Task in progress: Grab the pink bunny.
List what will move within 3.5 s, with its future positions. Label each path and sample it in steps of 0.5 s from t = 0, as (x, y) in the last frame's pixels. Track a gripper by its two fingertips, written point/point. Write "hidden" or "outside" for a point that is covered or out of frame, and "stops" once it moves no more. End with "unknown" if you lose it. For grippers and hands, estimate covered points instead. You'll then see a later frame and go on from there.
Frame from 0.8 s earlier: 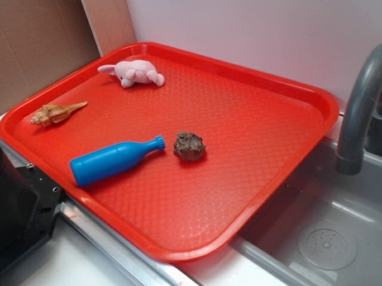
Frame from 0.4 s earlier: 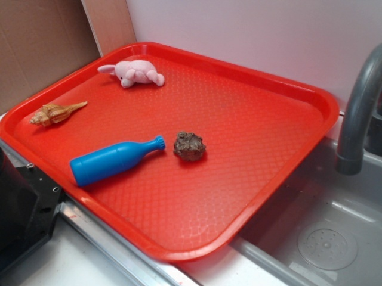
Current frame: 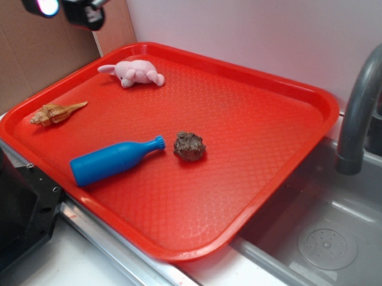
pink plush bunny: (134, 73) (134, 73) (134, 73) (134, 73) (134, 73) (134, 72) (115, 60) (84, 54)
robot's right gripper: (48, 16)/(86, 26) (61, 26)/(105, 32) (72, 36)/(116, 40) (98, 37)/(130, 54) (132, 54)/(144, 77) (150, 68)/(148, 90) (138, 65)/(141, 81) (106, 49)/(120, 63)

